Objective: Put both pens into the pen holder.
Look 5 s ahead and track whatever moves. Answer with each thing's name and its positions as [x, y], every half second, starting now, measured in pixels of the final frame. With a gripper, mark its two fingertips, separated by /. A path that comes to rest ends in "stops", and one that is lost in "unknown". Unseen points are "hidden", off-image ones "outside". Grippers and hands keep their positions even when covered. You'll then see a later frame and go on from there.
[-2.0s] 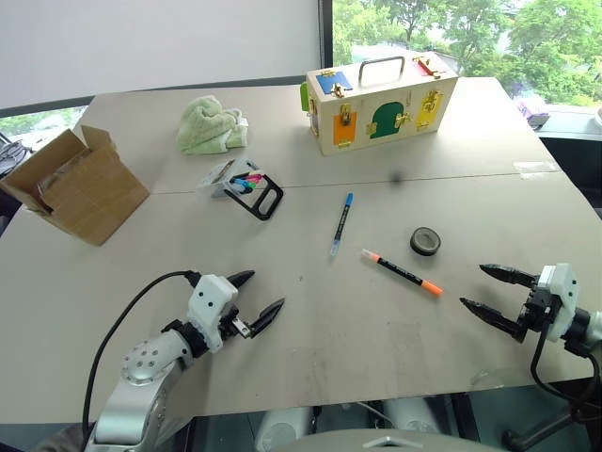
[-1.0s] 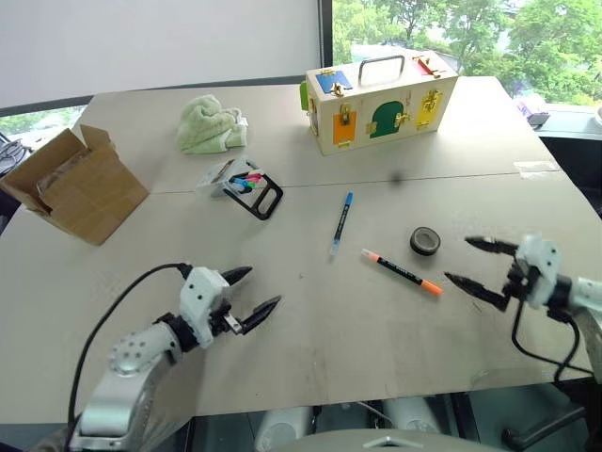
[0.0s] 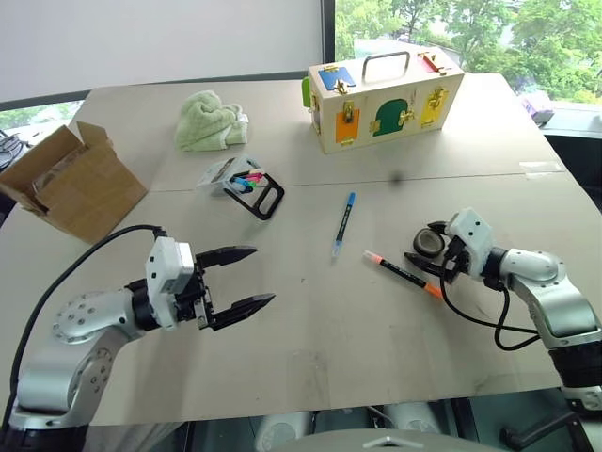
black pen with orange cap: [403, 272] [403, 272] [403, 272] [403, 272] [403, 272] [389, 249] [354, 207] [326, 201] [300, 183] [274, 165] [269, 162]
round black lid: [429, 243] [461, 231] [493, 218] [517, 214] [516, 215] [516, 215] [516, 215] [516, 215] hidden hidden hidden
left gripper: [258, 250]/[276, 295] [265, 248]/[281, 295] [272, 246]/[287, 295] [273, 243]/[287, 292] [275, 249]/[288, 298] [282, 216]/[300, 247] [311, 175]/[329, 180] [327, 175]/[337, 180] [306, 161]/[316, 167] [286, 147]/[294, 155] [282, 146]/[289, 154]
right gripper: [427, 224]/[404, 253] [463, 218]/[443, 238] [499, 213]/[482, 222] [525, 191]/[490, 202] [417, 267]/[404, 300] [402, 253]/[397, 261] [369, 216]/[364, 224] [369, 214]/[362, 225] [406, 202]/[394, 221] [443, 191]/[426, 216] [457, 186]/[440, 214]

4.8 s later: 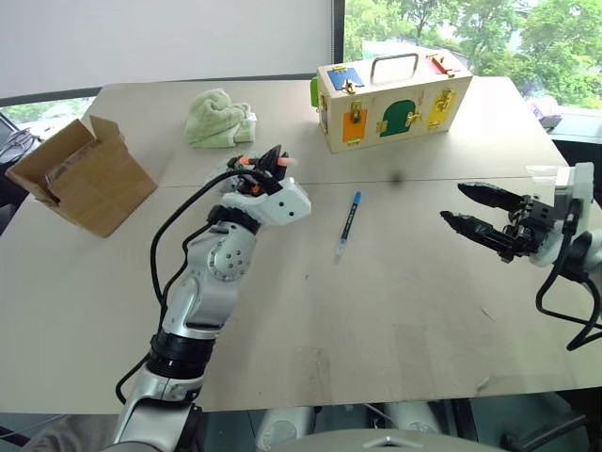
black pen with orange cap: [267, 161] [272, 162] [274, 169] [273, 169] [260, 170] [249, 173] [242, 177] stops
black pen with blue cap: [348, 223] [348, 223] [348, 223] [348, 223] [348, 223] [346, 223] [339, 222] [340, 223] [338, 217] [330, 201] [321, 193]
clear pen holder with black handle: [247, 185] [247, 185] [247, 183] [247, 183] [246, 184] [244, 184] [237, 185] stops
left gripper: [280, 145]/[287, 153] [286, 147]/[292, 156] [288, 155]/[293, 164] [274, 146]/[290, 170] [265, 133]/[291, 169] [277, 153]/[305, 188] [300, 209]/[328, 240] [258, 251]/[284, 288] [228, 240]/[254, 273] [260, 207]/[282, 217] [295, 181]/[314, 178]
right gripper: [457, 185]/[440, 213] [458, 189]/[440, 216] [458, 190]/[440, 216] [456, 190]/[437, 217] [454, 190]/[435, 218] [443, 197]/[424, 225] [414, 215]/[395, 240] [369, 215]/[345, 238] [340, 207]/[322, 225] [334, 198]/[324, 210] [333, 197]/[326, 207]

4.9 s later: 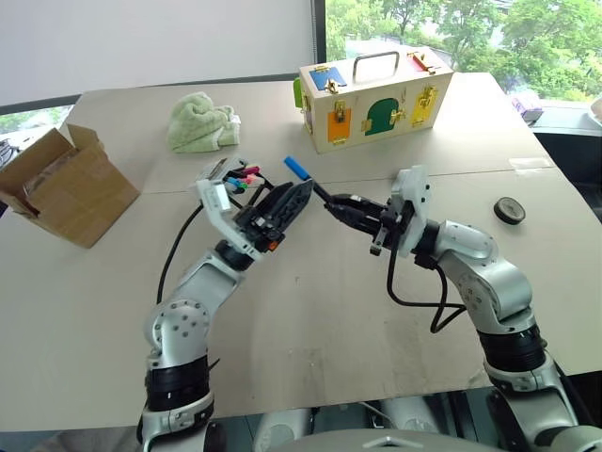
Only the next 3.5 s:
black pen with blue cap: [323, 193] [314, 190] [298, 168] [285, 167] [271, 166] [254, 165] [240, 166] [229, 168]
left gripper: [293, 183]/[313, 180] [302, 172]/[315, 173] [305, 146]/[314, 152] [298, 147]/[305, 154] [291, 148]/[296, 156] [269, 141]/[283, 157] [250, 135]/[274, 161] [236, 127]/[268, 162]
right gripper: [329, 197]/[324, 205] [350, 196]/[337, 215] [394, 186]/[376, 211] [409, 176]/[393, 204] [424, 167]/[409, 197] [424, 166]/[408, 196] stops

